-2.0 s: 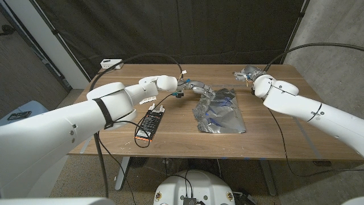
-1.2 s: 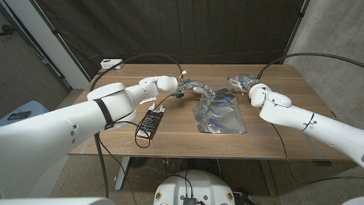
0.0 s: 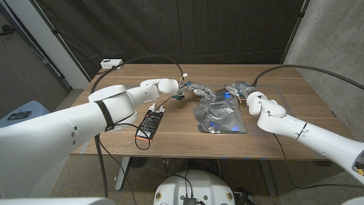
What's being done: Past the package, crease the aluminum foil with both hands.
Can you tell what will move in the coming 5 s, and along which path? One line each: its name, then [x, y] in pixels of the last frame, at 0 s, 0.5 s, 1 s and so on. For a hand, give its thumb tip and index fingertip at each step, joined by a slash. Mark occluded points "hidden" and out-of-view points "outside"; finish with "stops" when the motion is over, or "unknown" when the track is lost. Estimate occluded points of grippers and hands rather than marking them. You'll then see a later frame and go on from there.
aluminum foil sheet: [220, 113] [221, 113] [223, 113] [226, 113] stops
right robot hand: [229, 91]/[225, 86] [227, 93]/[223, 89] [228, 93]/[224, 89] [228, 93]/[225, 88] [229, 92]/[226, 87] [230, 91]/[226, 85] [231, 93]/[228, 87] [232, 96]/[228, 91] [232, 100]/[229, 94] [232, 103]/[228, 97] [231, 106]/[229, 101]

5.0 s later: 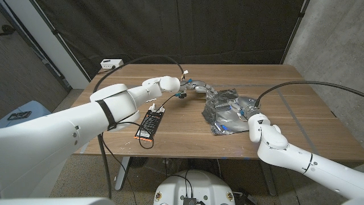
right robot hand: [231, 106]/[229, 101] [230, 109]/[228, 104] [230, 109]/[227, 104] [230, 105]/[227, 99] [230, 102]/[227, 94] [230, 99]/[226, 92] [233, 102]/[230, 94] [236, 109]/[233, 102] [238, 116]/[235, 108] [239, 121]/[236, 114] [239, 124]/[236, 117]

